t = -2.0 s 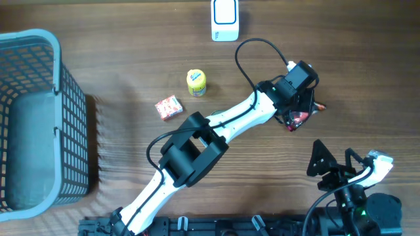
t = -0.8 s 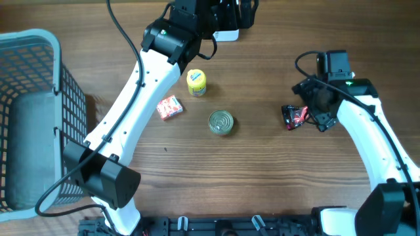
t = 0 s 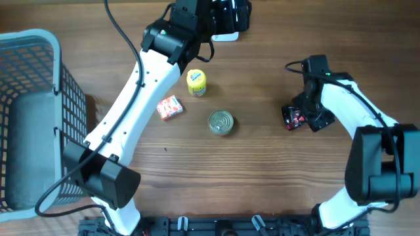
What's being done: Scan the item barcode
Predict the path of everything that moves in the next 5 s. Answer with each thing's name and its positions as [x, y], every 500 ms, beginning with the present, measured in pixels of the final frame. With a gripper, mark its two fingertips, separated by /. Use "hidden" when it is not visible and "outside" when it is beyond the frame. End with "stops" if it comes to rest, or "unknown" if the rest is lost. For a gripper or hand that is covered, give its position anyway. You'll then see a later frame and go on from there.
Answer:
black and red snack packet: [304, 115] [332, 106] [374, 103] [407, 119] [410, 121] stops
green-labelled tin can: [221, 123] [221, 123] [221, 123] [221, 123] [221, 123] [221, 123] [221, 123] [221, 123] [223, 121] [231, 116] [238, 117]
robot's left gripper: [214, 9]/[249, 6] [212, 8]/[248, 5] [210, 8]/[246, 4] outside outside outside outside outside outside outside outside
robot's right gripper: [304, 109]/[316, 126] [310, 114]/[312, 116] [386, 98]/[387, 99] outside [410, 86]/outside [251, 83]/[282, 78] [209, 122]/[233, 104] [211, 131]/[232, 113] [219, 128]/[235, 114] [224, 117]/[246, 118] [231, 105]/[245, 130]

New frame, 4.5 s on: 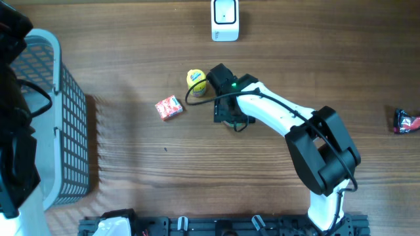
green-labelled tin can: [231, 116] [238, 117] [245, 118] [249, 119] [249, 119] [249, 119] [230, 132] [214, 142] [219, 134] [232, 97] [243, 40]
robot's left gripper: outside outside outside outside outside/[1, 1] outside/[5, 7] [9, 65]/[42, 28] [15, 71]/[46, 34] [15, 72]/[47, 35] [14, 75]/[46, 38] [4, 85]/[37, 48]
robot's right gripper: [224, 117]/[246, 118] [231, 105]/[245, 130] [235, 109]/[261, 126] [240, 111]/[268, 97] [236, 124]/[259, 109] [240, 124]/[257, 114] [220, 136]/[241, 138] [201, 137]/[218, 149] [202, 136]/[219, 146] [231, 93]/[247, 99] [235, 33]/[254, 34]

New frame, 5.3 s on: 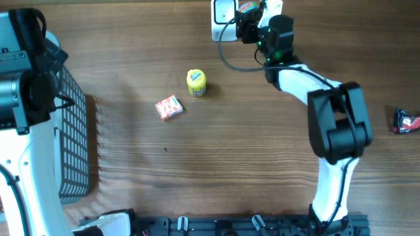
green-labelled tin can: [248, 10] [216, 10] [213, 9] [214, 9] hidden hidden [407, 82] [393, 93] stops
robot's left gripper: [3, 87]/[37, 50] [1, 92]/[36, 55] [3, 97]/[38, 61] [1, 101]/[37, 65] outside/[36, 68] outside/[33, 62] outside/[32, 63] [2, 101]/[35, 62] outside outside outside
robot's right gripper: [237, 13]/[256, 13] [207, 14]/[227, 6] [206, 13]/[225, 4] [208, 12]/[227, 3] outside [360, 43]/[383, 53] [411, 65]/outside [385, 82]/[406, 104] [353, 26]/[384, 43] [193, 81]/[221, 65] [179, 94]/[202, 77]

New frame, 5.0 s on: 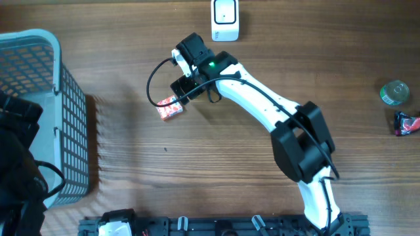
small yellow bottle: hidden [196, 83] [199, 86] [233, 91] [236, 94] hidden hidden [262, 92] stops
robot's left gripper: outside outside outside outside outside/[9, 98] outside/[15, 99] outside/[17, 98] outside/[17, 98] outside/[19, 101] [1, 155]/[21, 106] [0, 154]/[21, 105]
robot's right gripper: [179, 93]/[202, 76] [181, 86]/[201, 70] [189, 88]/[202, 78] [227, 86]/[244, 87] [239, 83]/[247, 98] [254, 87]/[257, 103] [269, 80]/[270, 108] [266, 79]/[277, 105] [240, 96]/[271, 89] [246, 101]/[264, 76] [254, 106]/[270, 89]

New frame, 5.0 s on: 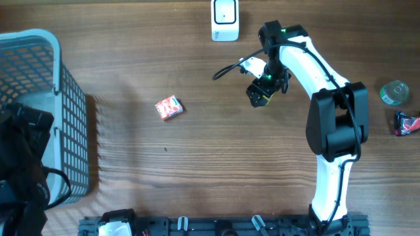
small yellow bottle: [263, 94] [261, 94] [258, 94] [257, 94] [256, 94] [252, 103] [241, 114] [226, 88] [223, 27] hidden hidden
robot's left gripper: [0, 154]/[21, 105] [0, 154]/[21, 105] [0, 158]/[21, 109] outside/[20, 110] outside/[21, 111] outside/[21, 112] [1, 163]/[22, 113] [2, 167]/[23, 117] outside/[8, 121] outside outside
robot's right gripper: [254, 105]/[269, 90] [258, 95]/[273, 94] [254, 88]/[261, 104] [258, 78]/[273, 101] [246, 91]/[275, 89] [246, 100]/[262, 98] [223, 114]/[238, 120] [216, 108]/[230, 115] [215, 33]/[230, 33] [223, 1]/outside [225, 3]/outside

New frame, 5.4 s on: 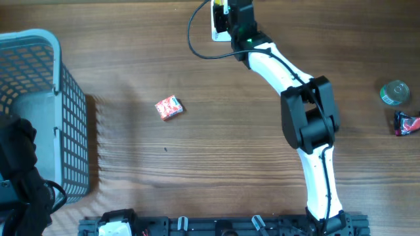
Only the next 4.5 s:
small yellow bottle: [220, 3] hidden hidden hidden hidden [365, 86] stops
robot's left gripper: outside outside [75, 90]/[109, 58] [125, 79]/[160, 58] [131, 68]/[167, 54] [82, 70]/[124, 47] outside/[42, 116] outside/[39, 121] outside/[34, 124] outside/[33, 130]
robot's right gripper: [215, 6]/[232, 2] [230, 7]/[248, 4] [376, 35]/[393, 47] [356, 95]/[369, 107] [366, 95]/[390, 117] [288, 79]/[322, 81] [201, 124]/[223, 103] [161, 114]/[183, 93] [156, 115]/[179, 98] [162, 114]/[180, 102]

